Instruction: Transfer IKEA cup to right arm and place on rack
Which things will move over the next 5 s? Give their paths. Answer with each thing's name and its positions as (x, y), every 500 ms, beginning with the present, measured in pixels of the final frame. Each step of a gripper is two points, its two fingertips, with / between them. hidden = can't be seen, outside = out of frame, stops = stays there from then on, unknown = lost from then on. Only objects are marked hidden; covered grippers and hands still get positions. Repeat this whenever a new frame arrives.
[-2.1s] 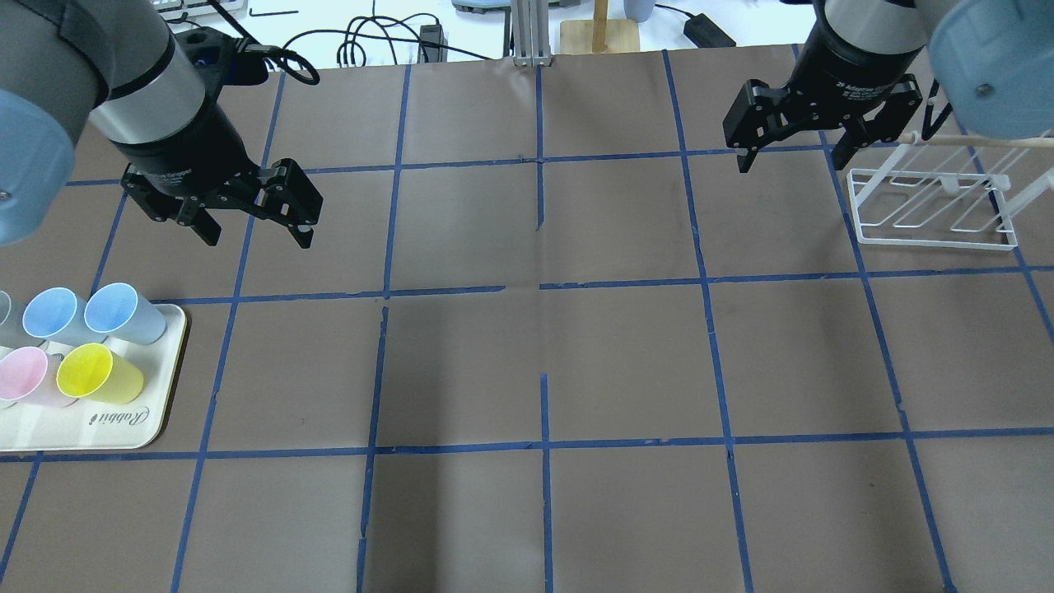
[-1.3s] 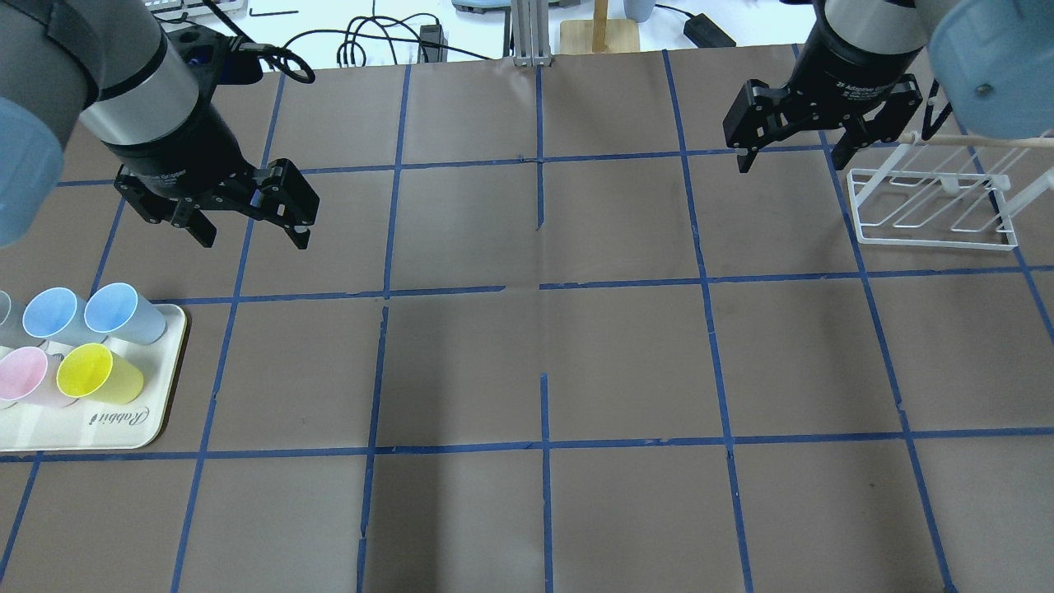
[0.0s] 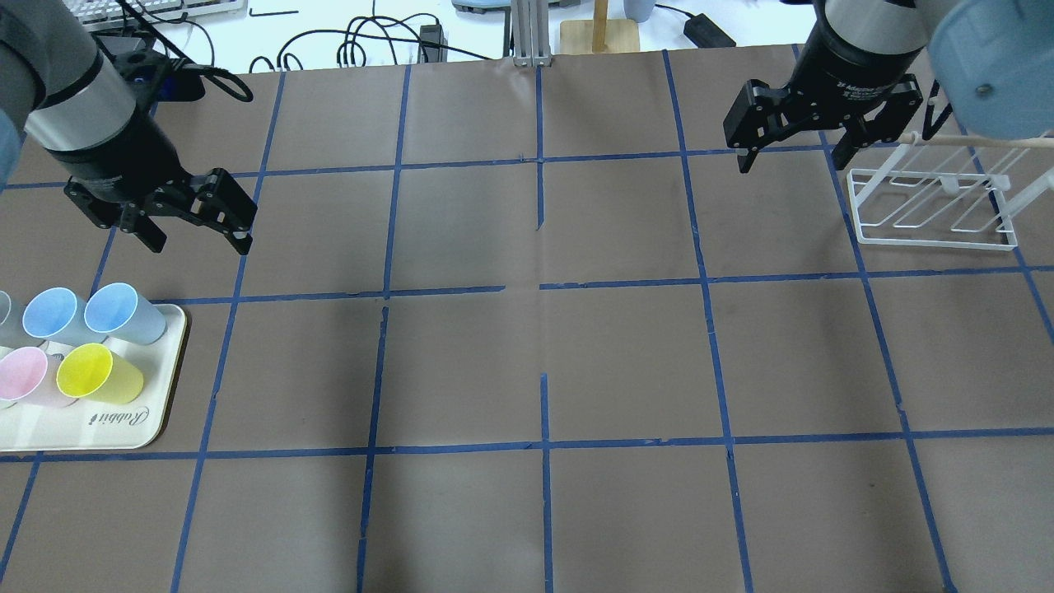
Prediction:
light blue plastic cup: (125, 313) (125, 313) (125, 313) (125, 313) (125, 313) (125, 313) (125, 313) (125, 313) (125, 313) (125, 313) (111, 292)
robot's left gripper: (166, 246)/(246, 247) (88, 240)/(158, 249) (24, 233)/(85, 254) (13, 242)/(60, 271) (45, 249)/(82, 281) (68, 263)/(97, 295) (81, 274)/(106, 304) (93, 285)/(111, 309) (100, 296)/(112, 312) (111, 303)/(113, 306) (98, 282)/(99, 283)

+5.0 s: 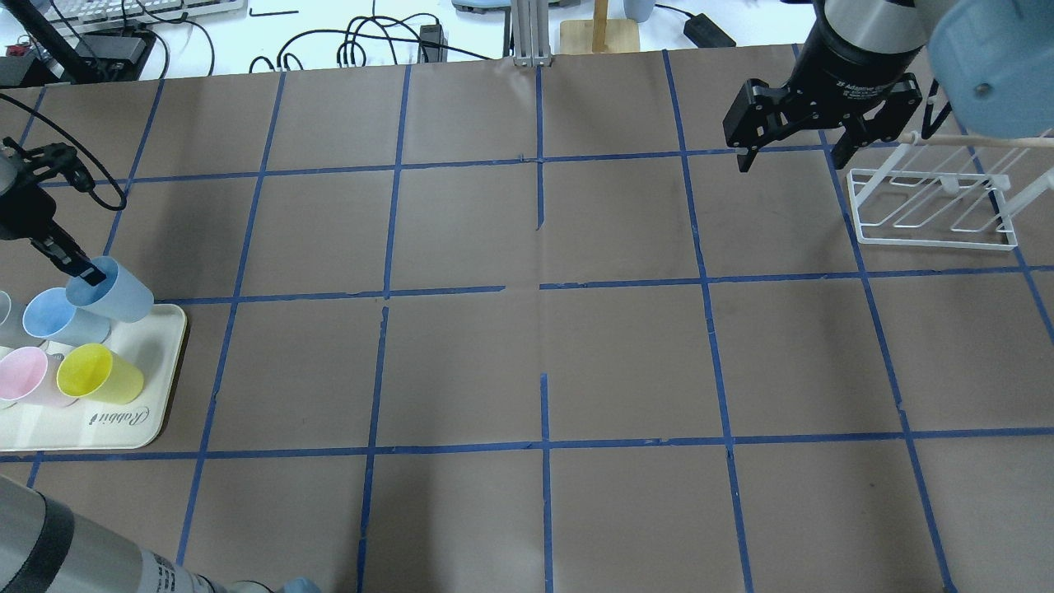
light blue plastic cup: (110, 290) (168, 226) (286, 160) (382, 103) (483, 76) (565, 50) (596, 43) (614, 41) (635, 38) (654, 35) (660, 35)
robot's left gripper: (97, 280)/(98, 280) (148, 225)/(149, 226) (266, 175)/(267, 174) (368, 129)/(368, 127) (479, 107)/(479, 104) (552, 94)/(552, 91) (589, 86)/(589, 84) (595, 82)/(595, 79) (621, 82)/(621, 79) (643, 78)/(643, 75) (651, 76)/(651, 73)
robot's right gripper: (746, 162)/(833, 161) (746, 162)/(833, 161) (746, 162)/(833, 160) (747, 159)/(834, 158) (769, 130)/(844, 152) (772, 25)/(817, 94) outside/(766, 8) outside/(739, 35) outside/(727, 34) outside/(706, 47) outside/(695, 53)

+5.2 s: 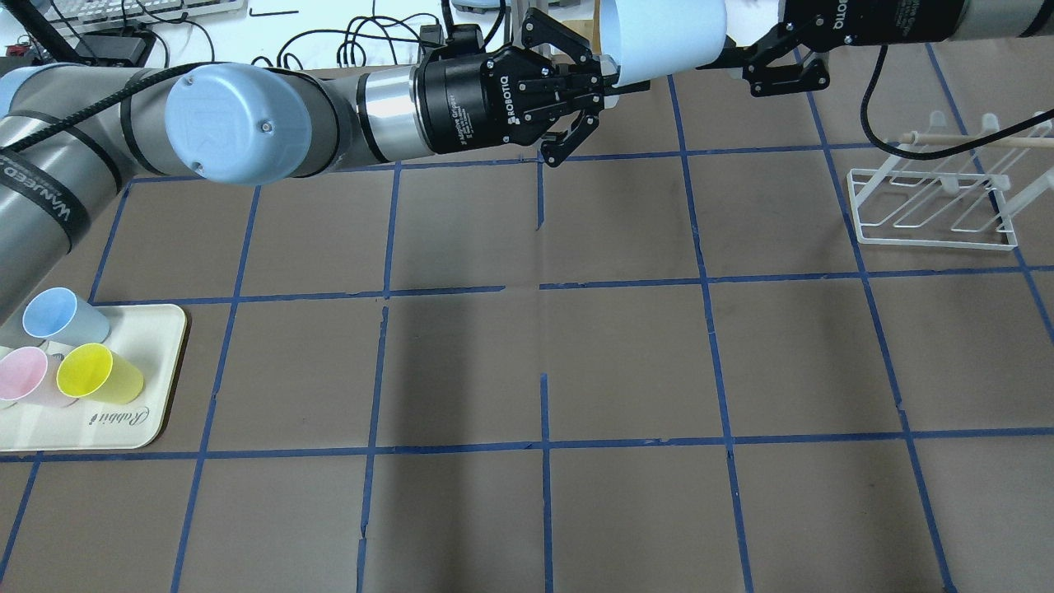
light blue plastic cup: (662, 35) (659, 32) (657, 28) (669, 23) (718, 37) (838, 107) (931, 131) (977, 142) (972, 158) (958, 173) (939, 199)
robot's left gripper: (651, 76)/(651, 73) (651, 76)/(651, 73) (650, 81)/(650, 66) (624, 114)/(616, 18) (494, 147)/(493, 55) (352, 216)/(381, 150) (218, 244)/(284, 210) (197, 251)/(283, 235) (254, 243)/(338, 233) (262, 243)/(342, 237) (251, 233)/(333, 229)
robot's right gripper: outside/(694, 52) outside/(686, 43) outside/(685, 36) outside/(695, 27) outside/(750, 31) (839, 63)/(877, 87) (928, 95)/(978, 96) (970, 99)/(1022, 98) (960, 125)/(1010, 123) (948, 136)/(996, 135) (940, 133)/(1015, 130)

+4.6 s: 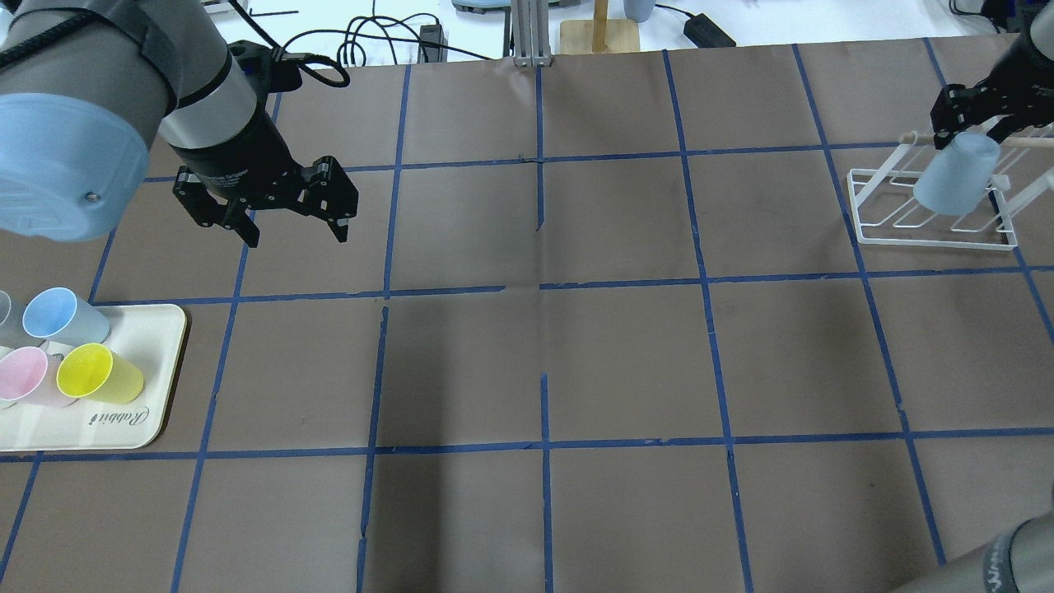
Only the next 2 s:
light blue plastic cup: (957, 175) (937, 201) stops
robot's right gripper: (946, 138)/(995, 136) (943, 129)/(1019, 126) (974, 112)/outside (913, 136)/(1006, 141) (745, 151)/(837, 155)

